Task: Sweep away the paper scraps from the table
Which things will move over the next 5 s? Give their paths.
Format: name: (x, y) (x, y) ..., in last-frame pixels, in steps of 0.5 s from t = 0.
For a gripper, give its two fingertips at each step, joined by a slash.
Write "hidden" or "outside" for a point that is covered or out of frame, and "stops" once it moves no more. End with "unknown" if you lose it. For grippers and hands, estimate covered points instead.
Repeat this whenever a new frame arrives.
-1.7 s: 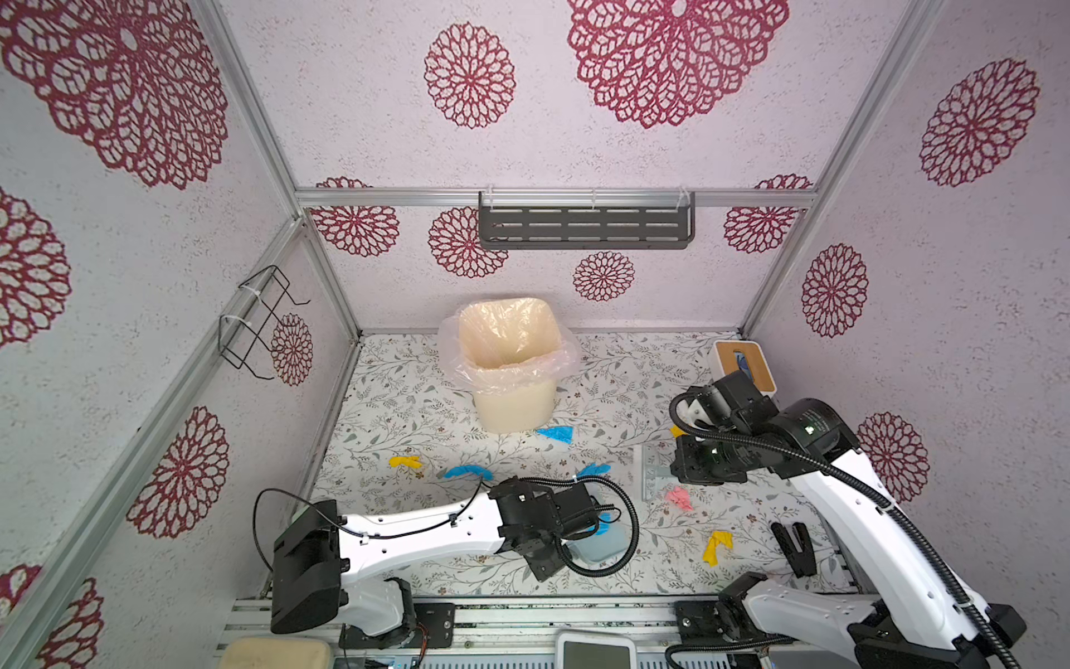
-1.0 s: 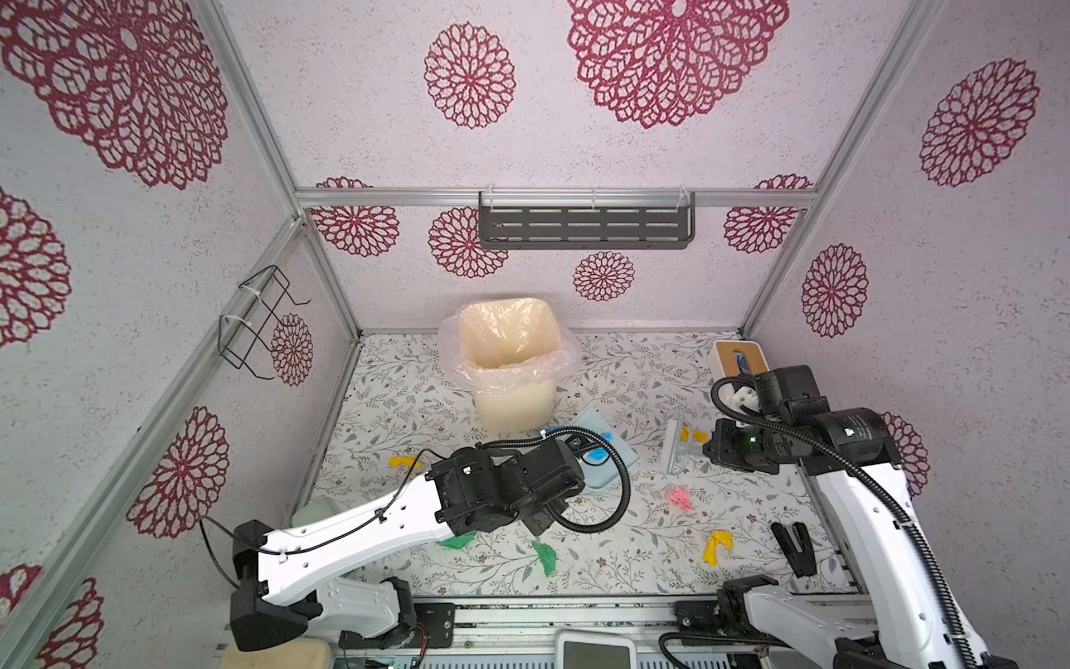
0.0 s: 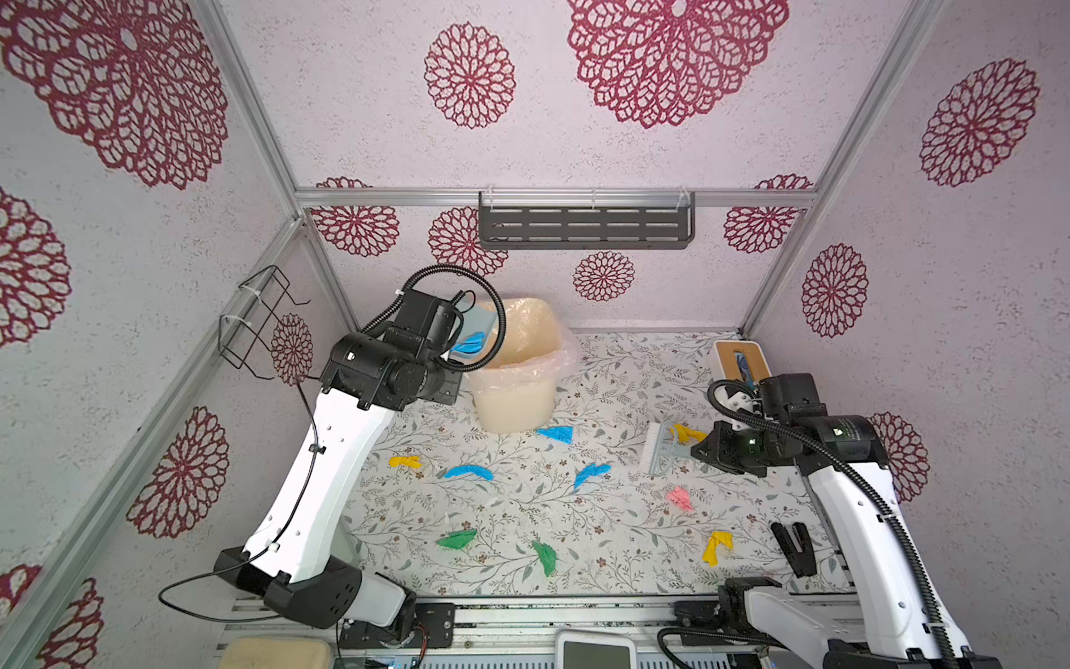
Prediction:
light blue dustpan: (465, 333) (481, 329) (497, 326) (513, 323) (520, 305) (526, 287) (541, 290) (588, 378) (605, 433) (601, 465) (597, 498)
light blue hand brush: (665, 450) (664, 451) (663, 452) (662, 453) (673, 457) (684, 460) (696, 465) (716, 475) (713, 482) (696, 488) (678, 495)
blue paper scrap: (470, 343) (489, 337) (508, 332) (527, 326) hidden hidden hidden hidden hidden hidden hidden
pink paper scrap: (680, 498) (680, 498) (680, 498) (680, 498) (680, 498) (680, 498) (680, 498) (680, 498) (674, 499) (664, 500) (654, 502)
robot's left gripper: (434, 377)/(443, 379) (438, 344)/(446, 348) (449, 337)/(455, 343) (458, 327)/(460, 334) (453, 315)/(453, 323) (453, 309)/(454, 317) (495, 313)/(500, 320) (551, 406)/(556, 412) (559, 480)/(564, 486) (554, 505)/(559, 511) (551, 518)/(555, 524)
robot's right gripper: (694, 452)/(698, 453) (694, 452)/(697, 454) (694, 455)/(697, 456) (693, 457)/(696, 459) (693, 458)/(697, 459) (695, 459)/(699, 460) (725, 471)/(729, 472) (738, 489)/(742, 490) (729, 481)/(733, 482) (707, 488)/(711, 488) (686, 488)/(690, 488)

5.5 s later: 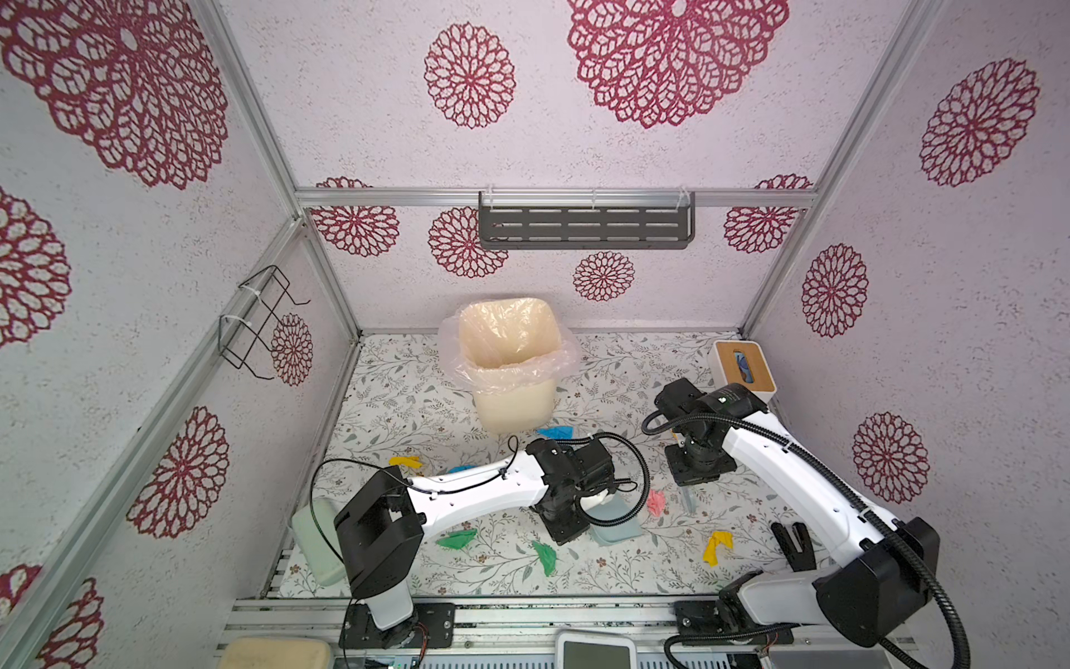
light blue dustpan: (612, 518) (618, 522) (617, 517) (617, 515) (619, 513) (619, 511) (618, 509) (616, 493) (610, 468) (583, 420) (500, 350)
light blue hand brush: (687, 487) (678, 488) (674, 485) (682, 478) (670, 485) (655, 481) (653, 471) (672, 462) (682, 462) (677, 457) (674, 457)
pink paper scrap: (654, 502) (654, 502) (654, 502) (654, 502) (650, 503) (626, 501) (610, 499) (609, 487) (602, 467) (575, 420) (492, 361)
robot's left gripper: (564, 530)/(568, 536) (571, 528)/(575, 535) (571, 522)/(575, 528) (572, 519)/(575, 526) (573, 518)/(576, 524) (573, 517)/(577, 523) (572, 519)/(575, 525) (574, 503)/(578, 510) (562, 486)/(566, 493) (534, 445)/(540, 452) (464, 396)/(472, 399)
robot's right gripper: (692, 478)/(696, 477) (682, 479)/(686, 478) (683, 478)/(686, 477) (692, 473)/(695, 473) (679, 480)/(682, 480) (650, 481)/(654, 481) (662, 472)/(666, 471) (698, 462)/(702, 463) stops

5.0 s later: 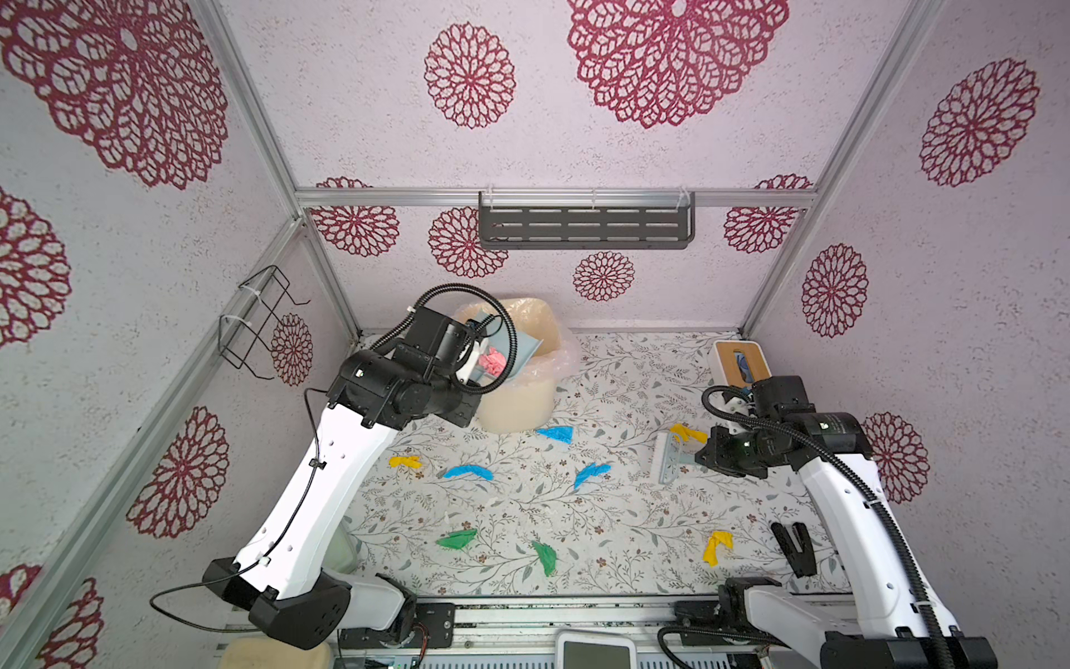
light blue dustpan: (500, 350) (485, 327) (494, 324) (512, 328) (511, 323) (510, 318) (561, 330) (606, 371) (628, 414) (634, 434) (631, 442)
light blue hand brush: (674, 457) (674, 457) (669, 464) (664, 470) (664, 472) (664, 473) (701, 480) (730, 507) (746, 530) (749, 538) (743, 540)
pink paper scrap: (492, 361) (478, 338) hidden hidden hidden hidden hidden hidden hidden hidden hidden
robot's left gripper: (464, 396)/(472, 399) (445, 366)/(453, 369) (447, 354)/(454, 358) (458, 340)/(463, 347) (459, 330)/(460, 338) (455, 321)/(457, 329) (504, 335)/(509, 342) (557, 405)/(562, 412) (580, 434)/(584, 441) (584, 453)/(588, 459) (583, 460)/(587, 466)
robot's right gripper: (698, 459)/(702, 460) (698, 459)/(702, 460) (695, 464)/(698, 465) (692, 468)/(695, 469) (690, 472)/(693, 473) (691, 472)/(694, 473) (717, 480)/(721, 481) (741, 497)/(745, 498) (763, 520)/(768, 522) (760, 531)/(765, 532) (752, 532)/(756, 533)

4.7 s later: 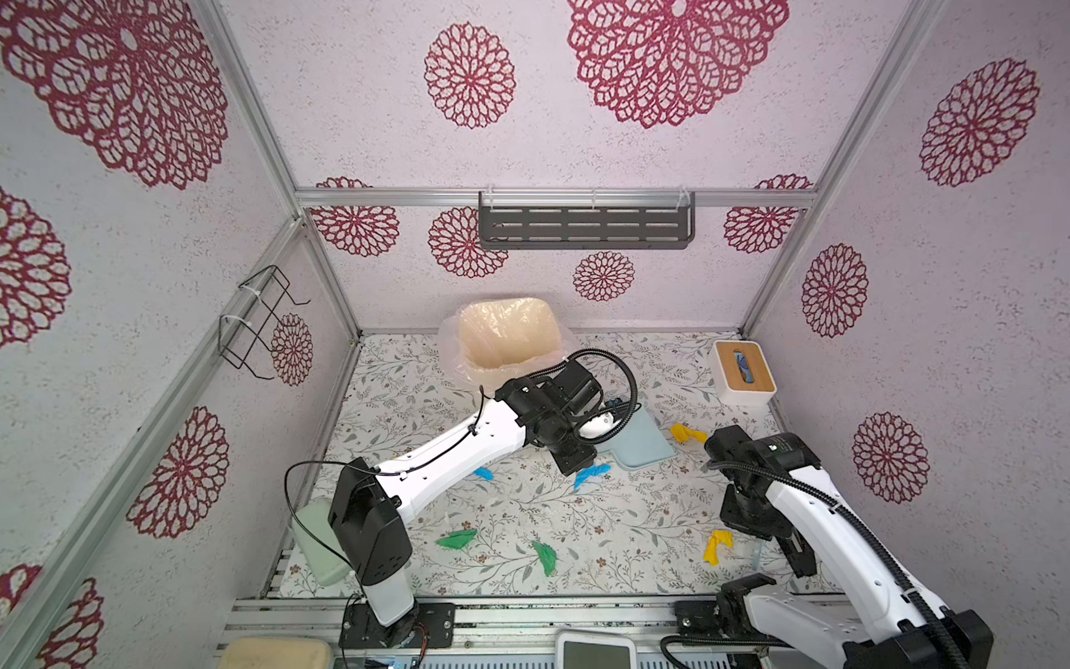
light blue dustpan: (634, 438) (630, 443) (619, 465) (614, 487) (614, 520) (612, 523) (623, 523) (626, 525) (627, 525) (628, 524) (625, 509)
light blue hand brush: (747, 540) (741, 540) (702, 525) (726, 538) (702, 528) (694, 521) (704, 522) (693, 521) (676, 512) (684, 506) (689, 499)
bent yellow paper scrap: (717, 545) (717, 545) (685, 534) (676, 527) (675, 527) (669, 527) (669, 527) (663, 525) (649, 521) (639, 522) (628, 508)
robot's left gripper: (585, 457)/(588, 463) (583, 461)/(587, 468) (573, 479)/(576, 485) (567, 498)/(571, 504) (567, 524)/(570, 532) (568, 528)/(571, 535) (579, 521)/(581, 528) stops
robot's right gripper: (757, 531)/(762, 533) (746, 533)/(750, 535) (707, 513)/(712, 515) (729, 525)/(734, 526) (710, 519)/(714, 520) (702, 510)/(706, 511) (713, 511)/(718, 512) (703, 515)/(707, 515) (665, 503)/(669, 503) (681, 503)/(685, 504) (706, 496)/(710, 497)

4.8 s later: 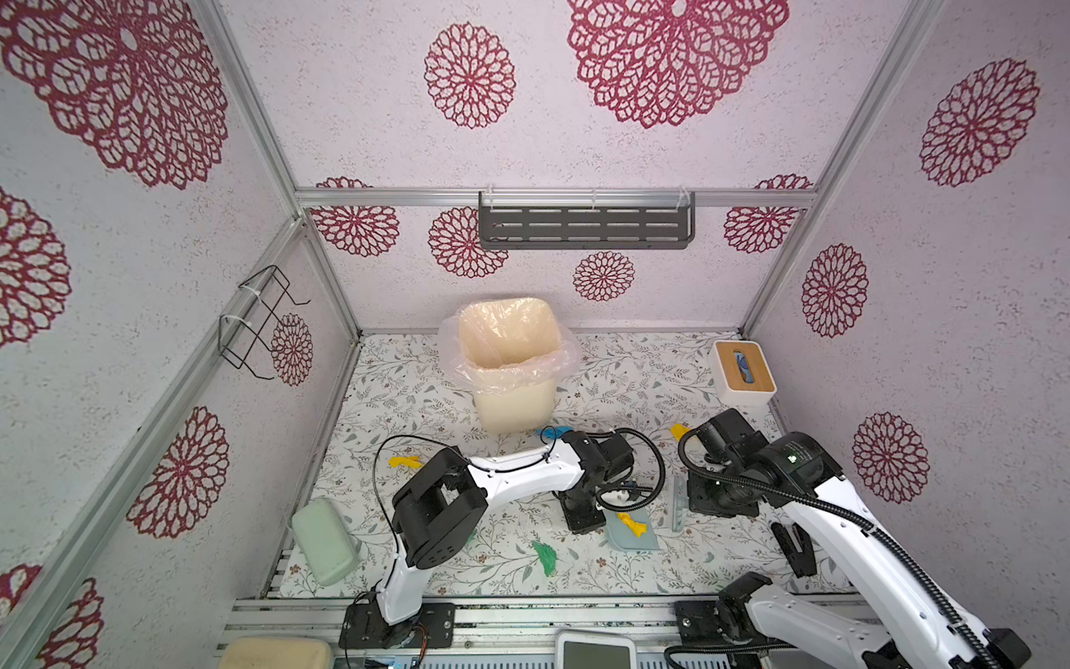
light blue dustpan: (629, 523) (617, 479) (605, 434) (574, 386) (497, 338) (461, 314) (482, 314) (502, 314) (496, 309) (527, 303) (574, 344)
light blue hand brush: (689, 502) (691, 493) (692, 485) (692, 478) (686, 477) (679, 477) (674, 474) (670, 472) (667, 472) (686, 457) (716, 434)
bent yellow paper scrap: (632, 523) (620, 478) (609, 433) (576, 385) (496, 340) (463, 319) hidden hidden hidden hidden hidden
robot's left gripper: (581, 524)/(584, 531) (581, 509)/(584, 516) (570, 476)/(574, 483) (532, 418)/(538, 424) (453, 383)/(461, 386) (428, 357)/(435, 361) (434, 345)/(440, 351) (443, 329)/(445, 337) (443, 323)/(444, 331) (476, 314)/(480, 322) (526, 375)/(531, 382)
robot's right gripper: (696, 502)/(700, 503) (719, 490)/(724, 491) (716, 486)/(721, 487) (708, 482)/(712, 483) (704, 480)/(708, 480) (698, 480)/(701, 481) (690, 477)/(694, 478) (690, 473)/(693, 473) (690, 473)/(694, 474) (701, 463)/(705, 463) (731, 436)/(736, 436)

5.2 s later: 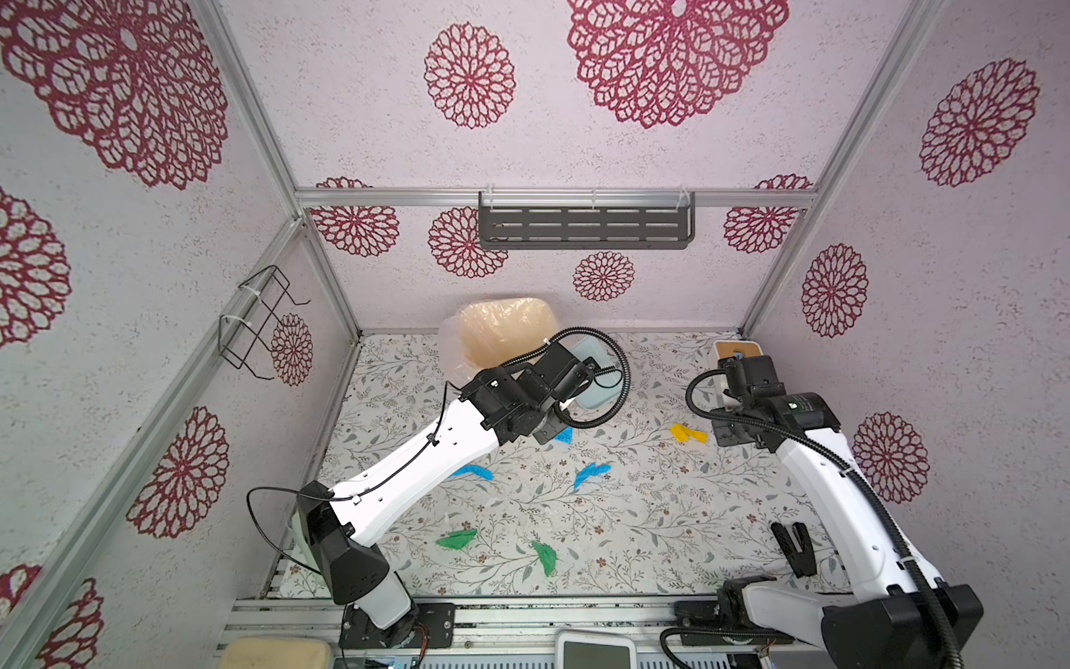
light blue dustpan: (590, 373) (583, 440) (573, 438) (573, 440) (573, 459) (575, 477) (582, 485) (594, 507) (600, 518) stops
light blue hand brush: (727, 425) (709, 401) (697, 405) (664, 421) (651, 436) (655, 426) (712, 398) (701, 490) (692, 502) (684, 498) (665, 493)
twisted yellow paper scrap: (689, 433) (689, 433) (689, 433) (687, 440) (663, 480) (657, 512) (657, 512) (657, 512) (657, 512) (654, 512) (635, 507)
robot's left gripper: (542, 401)/(548, 407) (543, 460)/(549, 466) (534, 469)/(539, 475) (533, 471)/(538, 477) (526, 481)/(532, 486) (534, 495)/(539, 501) (542, 505)/(546, 511) (546, 519)/(550, 526) (554, 526)/(557, 533) stops
robot's right gripper: (734, 425)/(739, 425) (719, 422)/(722, 420) (713, 422)/(716, 419) (687, 433)/(689, 430) (674, 476)/(675, 473) (679, 462)/(681, 459) (713, 412)/(717, 411) (709, 482)/(713, 482) (703, 495)/(707, 495) (694, 493)/(698, 493) (677, 486)/(681, 485)

